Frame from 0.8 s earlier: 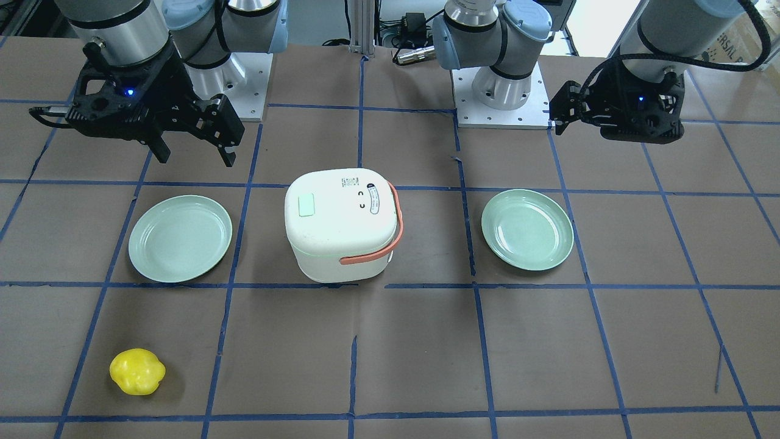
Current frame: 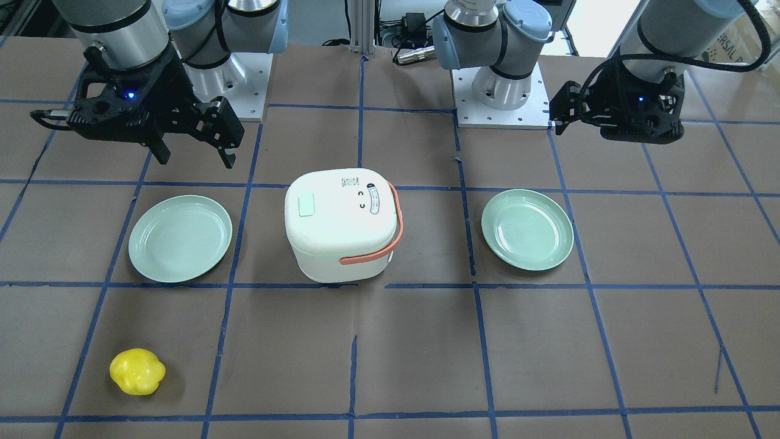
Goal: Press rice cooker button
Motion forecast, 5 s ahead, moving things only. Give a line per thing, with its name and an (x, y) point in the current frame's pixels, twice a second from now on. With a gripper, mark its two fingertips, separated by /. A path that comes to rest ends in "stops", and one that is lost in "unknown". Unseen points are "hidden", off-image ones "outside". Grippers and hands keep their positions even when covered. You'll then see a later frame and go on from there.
robot's right gripper: (229, 165)/(169, 161) (229, 166)/(169, 161) (229, 165)/(169, 160) (229, 165)/(169, 160) (229, 164)/(170, 159) (274, 162)/(215, 157) (311, 185)/(268, 183) (303, 202)/(298, 202) (300, 206)/(300, 206) stops

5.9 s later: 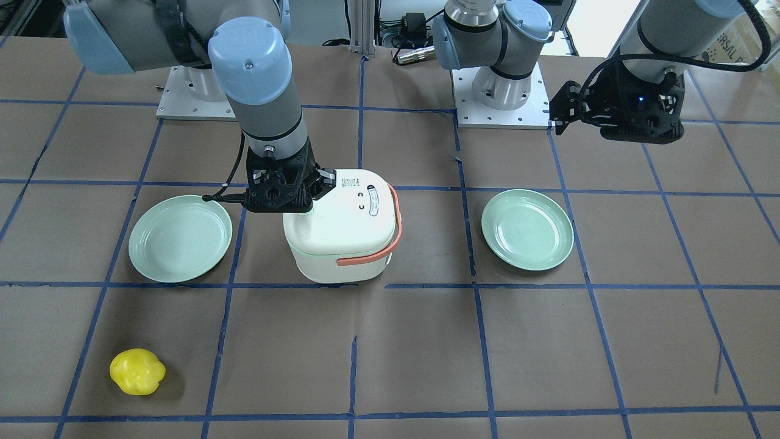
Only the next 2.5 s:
white rice cooker lid: (339, 210) (364, 192) (389, 176) stops
robot's right gripper: (303, 208)/(301, 208) (313, 205)/(283, 205) (294, 195)/(240, 194) (223, 172)/(157, 165) (212, 163)/(150, 154) (218, 166)/(156, 158)

